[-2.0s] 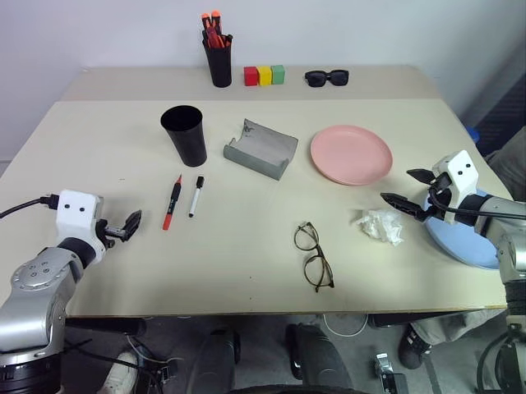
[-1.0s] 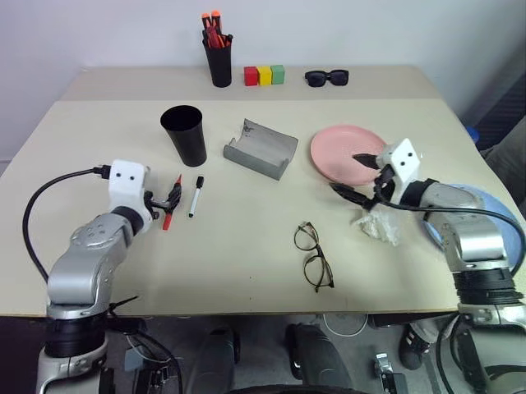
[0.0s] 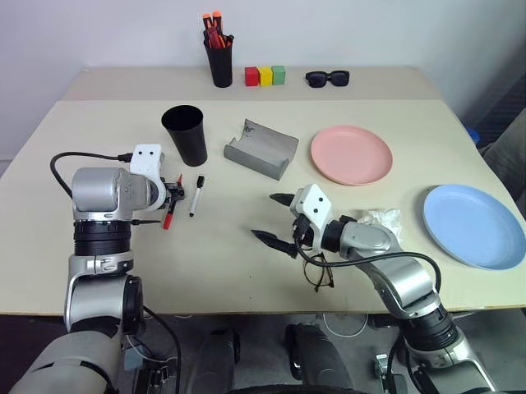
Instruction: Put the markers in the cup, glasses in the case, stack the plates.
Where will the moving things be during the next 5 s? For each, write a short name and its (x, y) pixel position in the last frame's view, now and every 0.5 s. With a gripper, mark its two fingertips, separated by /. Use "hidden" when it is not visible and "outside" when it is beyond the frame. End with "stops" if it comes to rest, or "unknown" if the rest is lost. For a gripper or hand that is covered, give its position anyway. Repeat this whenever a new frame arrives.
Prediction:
red and black marker: (173, 204) (158, 169) (128, 74) hidden hidden (180, 127) (175, 127) (178, 127) (187, 126) (195, 124) (196, 124)
white marker with black cap: (196, 195) (196, 195) (196, 195) (196, 195) (196, 195) (196, 195) (193, 195) (186, 172) (182, 130) (178, 88) (165, 65)
left gripper: (182, 195)/(161, 192) (161, 166)/(154, 166) (137, 71)/(125, 72) (159, 73)/(133, 77) (180, 76)/(141, 82) (153, 124)/(112, 123) (200, 201)/(180, 196) (188, 181)/(181, 180) (186, 145)/(178, 144) (184, 108)/(176, 108) (174, 85)/(166, 85)
right gripper: (251, 231)/(270, 196) (249, 216)/(270, 183) (245, 166)/(276, 138) (247, 165)/(278, 137) (249, 165)/(279, 137) (268, 198)/(289, 164) (265, 205)/(284, 170) (264, 215)/(280, 180) (261, 216)/(278, 180) (258, 217)/(275, 181) (248, 201)/(269, 167)

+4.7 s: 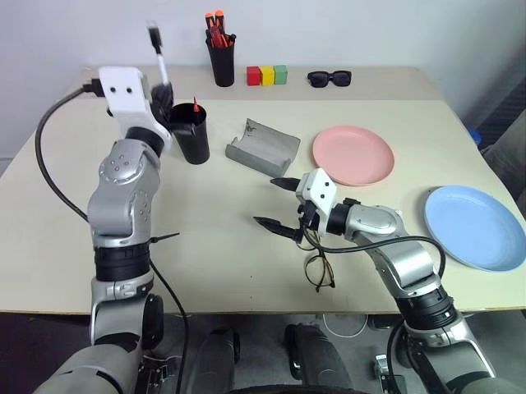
white marker with black cap: (162, 62) (168, 68) (171, 71) hidden hidden hidden hidden (197, 136) stops
gray glasses case: (262, 150) (262, 150) (262, 150) (262, 150) (262, 150) (262, 150) (262, 150) (262, 150) (262, 150) (257, 156) (256, 167)
left gripper: (171, 84)/(163, 85) (176, 85)/(168, 86) (182, 89)/(167, 91) (208, 88)/(174, 88) (250, 110)/(215, 99) (264, 162)/(243, 138) (254, 170)/(243, 150) (258, 166)/(249, 152) (271, 176)/(258, 155) (280, 185)/(272, 169) (293, 176)/(290, 170)
right gripper: (253, 217)/(270, 181) (245, 191)/(268, 158) (239, 176)/(266, 145) (242, 177)/(268, 146) (258, 183)/(283, 150) (280, 203)/(302, 168) (287, 226)/(306, 189) (286, 227)/(305, 190) (281, 227)/(300, 190) stops

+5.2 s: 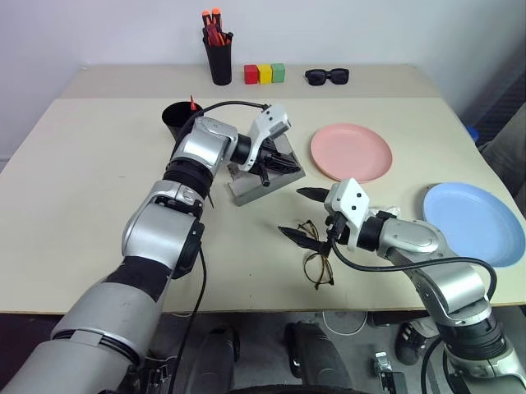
gray glasses case: (262, 170) (266, 177) (267, 177) (260, 192) (241, 224) stops
tortoiseshell eyeglasses: (315, 256) (315, 256) (315, 256) (315, 256) (315, 256) (315, 256) (316, 255) (321, 252) (321, 252) (321, 251) (319, 227)
left gripper: (301, 170)/(298, 164) (269, 181)/(258, 163) (269, 206)/(259, 183) (255, 223)/(249, 208) (226, 250)/(223, 242) (238, 253)/(233, 233) (243, 258)/(236, 233) (235, 250)/(226, 226) (247, 265)/(240, 239) (251, 271)/(244, 244) (229, 244)/(218, 221)
right gripper: (278, 227)/(296, 190) (275, 227)/(293, 190) (276, 230)/(294, 193) (285, 234)/(304, 199) (302, 236)/(321, 203) (307, 246)/(328, 222) (315, 249)/(328, 239) (323, 237)/(326, 234) (318, 247)/(329, 235) (319, 248)/(326, 241) (320, 224)/(322, 220)

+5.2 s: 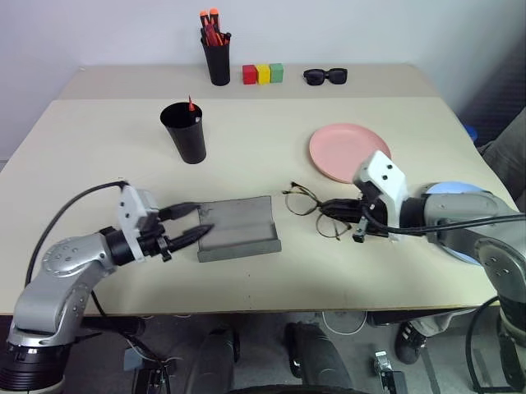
gray glasses case: (240, 227) (240, 227) (240, 227) (240, 227) (240, 235) (240, 245) (243, 250) (248, 258) (251, 261) stops
tortoiseshell eyeglasses: (317, 211) (247, 219) (238, 240) (238, 240) (240, 246) (243, 255) (246, 259) (247, 259) hidden hidden hidden
pink plate: (352, 154) (352, 154) (352, 154) (352, 154) (352, 154) (352, 154) (352, 154) (352, 154) (352, 154) (352, 154) (365, 149)
left gripper: (214, 225)/(201, 205) (181, 228)/(165, 213) (177, 225)/(158, 210) (200, 188)/(192, 184) (216, 198)/(210, 195) (210, 219)/(205, 215) (204, 229)/(199, 227) (219, 250)/(215, 246) (231, 251)/(228, 247) (239, 223)/(236, 220) (251, 227)/(248, 223)
right gripper: (319, 209)/(321, 204) (247, 215)/(249, 211) (244, 245)/(241, 219) (262, 237)/(267, 205) (286, 241)/(296, 209) (292, 243)/(304, 210) (291, 243)/(302, 211) (290, 246)/(300, 213) (304, 226)/(318, 198) (331, 185)/(348, 167) (348, 178)/(354, 169)

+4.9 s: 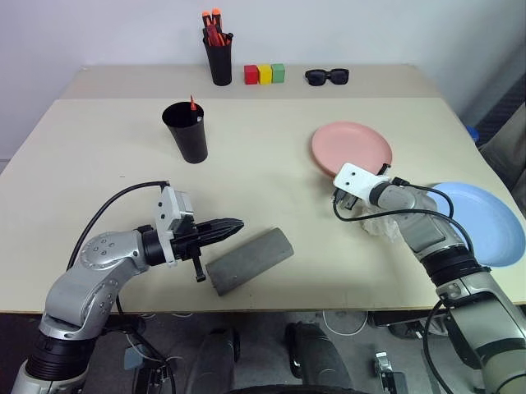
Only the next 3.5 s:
pink plate: (352, 151) (419, 141) (442, 173) (464, 204) (478, 223) stops
left gripper: (244, 224)/(242, 221) (276, 238)/(274, 234) (285, 239)/(283, 235) (294, 239)/(291, 235) (294, 235)/(292, 231) (262, 214)/(259, 210) (230, 192)/(226, 189) (201, 185)/(197, 183)
right gripper: (336, 178)/(342, 168) (398, 178)/(403, 170) (387, 200)/(399, 187) (376, 222)/(395, 203) (375, 224)/(391, 210) (371, 206)/(395, 189) (368, 188)/(399, 168) (359, 178)/(392, 158)

